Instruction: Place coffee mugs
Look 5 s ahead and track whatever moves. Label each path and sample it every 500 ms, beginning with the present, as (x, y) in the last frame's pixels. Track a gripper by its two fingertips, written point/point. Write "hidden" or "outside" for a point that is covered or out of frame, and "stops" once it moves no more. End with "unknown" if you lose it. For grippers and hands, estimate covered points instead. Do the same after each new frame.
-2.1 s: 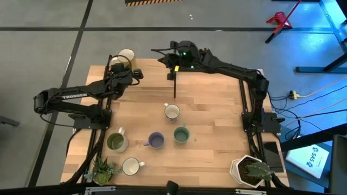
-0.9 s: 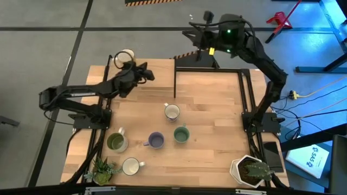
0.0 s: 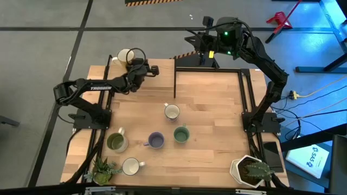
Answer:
yellow mug: (125, 60) (124, 59) (123, 59) (121, 58) (120, 58) stops
robot's left gripper: (147, 59)/(147, 59) (142, 58)/(142, 58) (135, 56)/(135, 56) (133, 58)/(133, 58) (130, 58)/(130, 58) (136, 61)/(136, 61) (150, 95)/(150, 96) (132, 129)/(131, 131) (117, 131)/(117, 134) (116, 130)/(116, 134) (117, 134)/(117, 140)
robot's right gripper: (185, 39)/(185, 39) (185, 39)/(185, 39) (186, 39)/(186, 39) (185, 39)/(185, 39) (185, 39)/(185, 39) (186, 39)/(186, 39) (186, 40)/(186, 40) (187, 46)/(188, 42) stops

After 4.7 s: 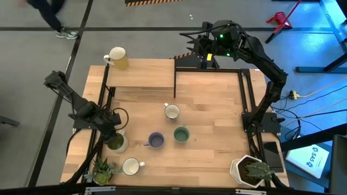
white mug with green interior: (117, 142) (117, 142) (124, 136) (129, 128) (128, 113) (126, 99) (127, 93) (127, 88) stops
robot's left gripper: (116, 132)/(117, 136) (115, 134)/(117, 139) (119, 134)/(119, 134) (125, 126)/(125, 126) (121, 111)/(121, 111) (117, 98)/(118, 99) (120, 88)/(120, 88) (119, 83)/(120, 84) stops

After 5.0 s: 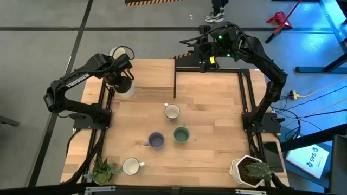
white mug with green interior: (125, 87) (123, 86) (120, 82) (118, 79) (117, 77) (117, 76) (117, 76) (115, 76) stops
robot's left gripper: (117, 83)/(118, 84) (116, 82)/(116, 82) (112, 79)/(113, 79) (111, 75)/(112, 75) (110, 74)/(110, 74) (110, 74)/(111, 74) (110, 75)/(110, 75) (107, 73)/(109, 74) (105, 72)/(108, 73) (105, 71)/(110, 73) (103, 70)/(108, 71)

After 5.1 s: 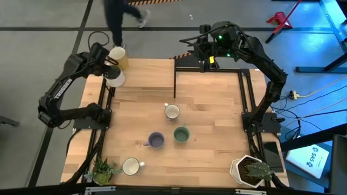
blue and white patterned mug: (172, 112) (172, 112) (172, 112) (172, 112) (172, 113) (172, 113) (172, 115) (169, 113) (165, 108) (158, 98) (153, 81)
robot's left gripper: (102, 69)/(107, 70) (111, 68)/(115, 69) (123, 76)/(124, 79) (157, 90)/(158, 94) (168, 101)/(170, 105) (168, 108)/(171, 112) (169, 110)/(169, 111) (164, 107)/(164, 107) (161, 102)/(161, 102) (152, 92)/(152, 92) (147, 72)/(147, 73)
robot's right gripper: (188, 51)/(188, 47) (191, 63)/(191, 59) (199, 85)/(198, 82) (205, 80)/(204, 76) (216, 72)/(216, 68) (217, 73)/(216, 69) (217, 73)/(217, 69) (217, 72)/(217, 69) (216, 71)/(215, 68) (214, 70)/(213, 66) (213, 69)/(213, 66)

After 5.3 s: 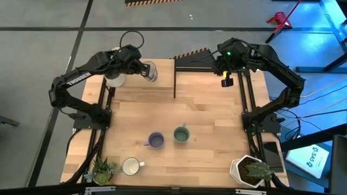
blue and white patterned mug: (149, 72) (146, 72) (144, 72) (143, 72) (143, 71) (143, 71) (143, 71) (142, 69) stops
robot's left gripper: (141, 66)/(141, 66) (139, 68)/(140, 68) (137, 65)/(138, 66) (137, 59)/(140, 60) (153, 77)/(153, 77) (150, 87)/(150, 87) (146, 83)/(146, 83) (144, 77)/(144, 77) (147, 80)/(147, 80) (139, 73)/(139, 73) (134, 71)/(134, 71)
robot's right gripper: (213, 69)/(213, 65) (213, 69)/(213, 65) (213, 69)/(213, 65) (213, 69)/(213, 66) (213, 69)/(213, 66) (212, 69)/(212, 65) (212, 69)/(212, 65) (212, 69)/(212, 65) (199, 70)/(199, 67) (170, 71)/(170, 70) (154, 75)/(154, 75)

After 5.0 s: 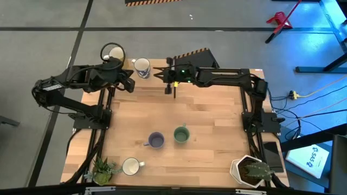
blue and white patterned mug: (142, 68) (142, 68) (142, 67) (142, 66) (142, 66) (142, 66) (141, 65) (141, 65) (138, 62) (137, 60) (137, 60)
robot's left gripper: (134, 71)/(134, 71) (134, 72)/(134, 72) (134, 72)/(134, 72) (134, 72)/(134, 72) (137, 77)/(137, 77) (155, 86)/(155, 86) (151, 74)/(151, 74) (146, 68)/(146, 68) (143, 65)/(143, 65) (142, 64)/(142, 64) (150, 67)/(150, 67)
robot's right gripper: (154, 75)/(154, 75) (145, 76)/(145, 76) (145, 76)/(145, 76) (145, 71)/(145, 71) (152, 72)/(152, 72) (169, 56)/(169, 56) (174, 57)/(174, 57) stops

